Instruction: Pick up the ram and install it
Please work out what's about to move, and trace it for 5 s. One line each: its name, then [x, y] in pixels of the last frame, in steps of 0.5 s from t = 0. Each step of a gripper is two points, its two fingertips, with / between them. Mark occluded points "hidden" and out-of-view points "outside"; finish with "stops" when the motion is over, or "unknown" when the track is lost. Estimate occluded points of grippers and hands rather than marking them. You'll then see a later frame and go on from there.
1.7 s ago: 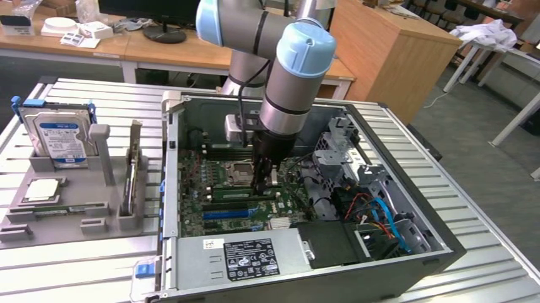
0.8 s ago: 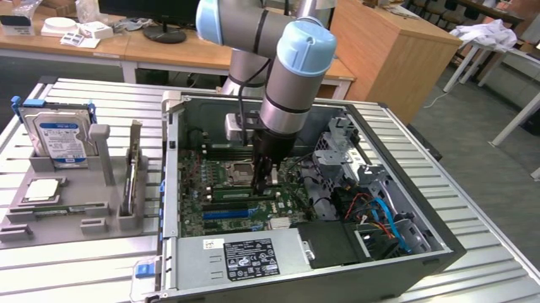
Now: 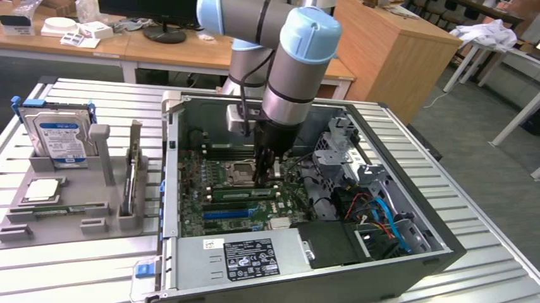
gripper: [257, 182]/[258, 188] [258, 177]/[260, 183] [260, 172]/[261, 178] [261, 168]/[262, 173] [262, 163]/[264, 169] [264, 158]/[265, 164] [265, 153]/[267, 159] [266, 149]/[268, 155] [267, 145]/[269, 151] [268, 142]/[270, 148] [269, 140]/[271, 145]

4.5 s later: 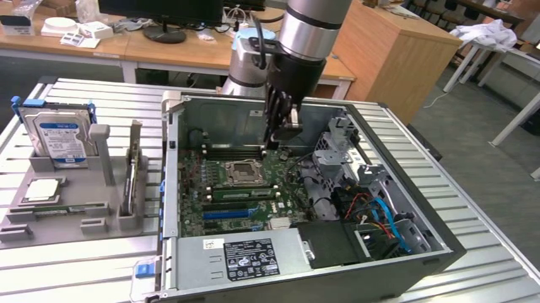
gripper: [268, 142]/[270, 148] [269, 140]/[271, 145] [269, 139]/[271, 145] [269, 139]/[271, 145] [269, 140]/[271, 145] [270, 142]/[270, 142] [270, 142]/[270, 142] [271, 142]/[271, 142] [276, 142]/[276, 142] [282, 142]/[282, 143] [286, 142]/[286, 143]

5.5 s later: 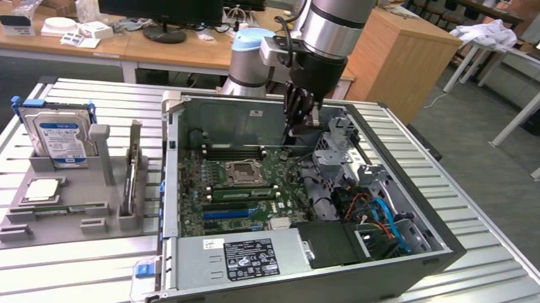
gripper: [287, 142]/[287, 143] [287, 143]/[287, 143] [287, 144]/[287, 144] [286, 144]/[286, 145] [286, 145]/[286, 145] [286, 147]/[286, 147] [285, 149]/[285, 149] [285, 150]/[285, 150] [284, 152]/[284, 152] stops

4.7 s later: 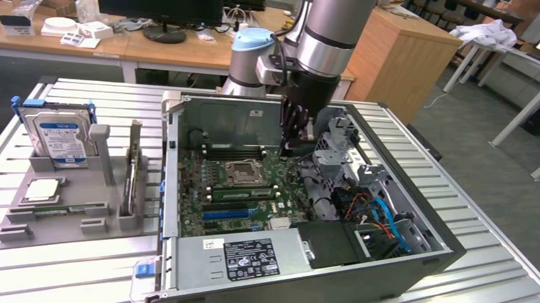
gripper: [284, 155]/[284, 155] [283, 156]/[283, 156] [283, 158]/[283, 158] [282, 160]/[282, 160] [282, 161]/[282, 161] [282, 162]/[282, 163] [281, 164]/[281, 164] [281, 165]/[281, 165] [281, 166]/[281, 166] [280, 168]/[280, 169] [279, 170]/[279, 171]

